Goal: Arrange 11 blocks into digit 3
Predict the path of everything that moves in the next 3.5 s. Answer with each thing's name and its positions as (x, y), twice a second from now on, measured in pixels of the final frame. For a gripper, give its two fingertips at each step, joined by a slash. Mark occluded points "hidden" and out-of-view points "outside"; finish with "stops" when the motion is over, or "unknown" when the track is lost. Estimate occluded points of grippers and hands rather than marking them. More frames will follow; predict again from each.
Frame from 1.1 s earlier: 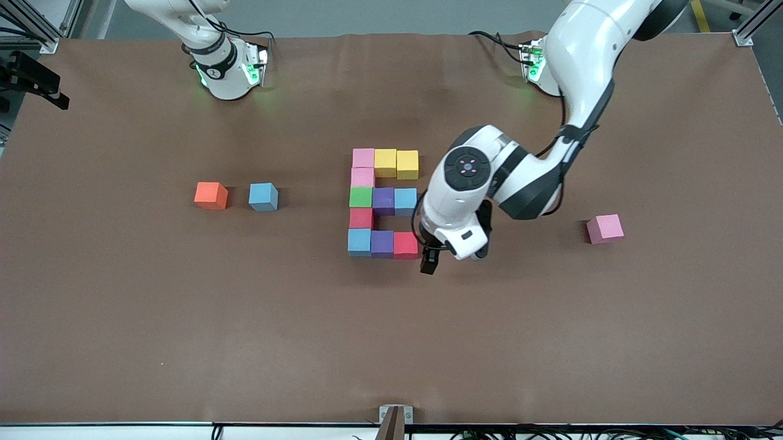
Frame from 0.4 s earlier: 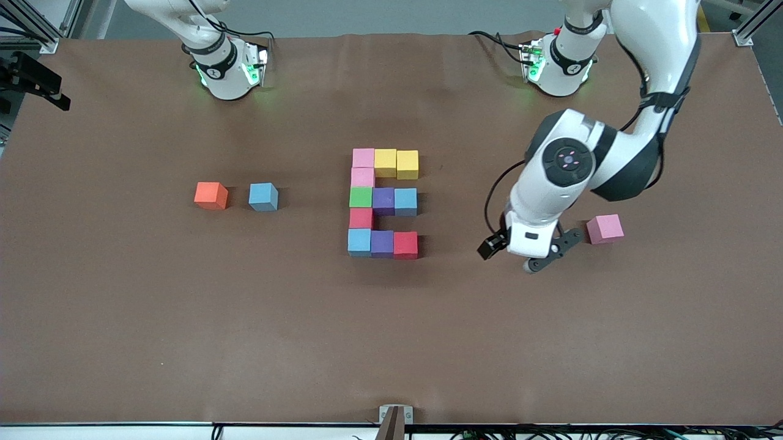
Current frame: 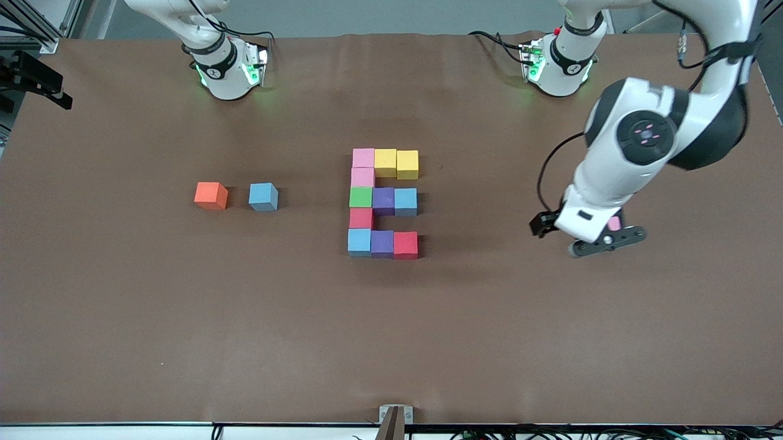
robot's left gripper: (541, 234)/(581, 224) (619, 199)/(666, 195) (640, 190)/(689, 189) (665, 191)/(716, 189) (665, 188)/(716, 187) (667, 188)/(719, 186) (671, 186)/(725, 185) (676, 179)/(730, 178)

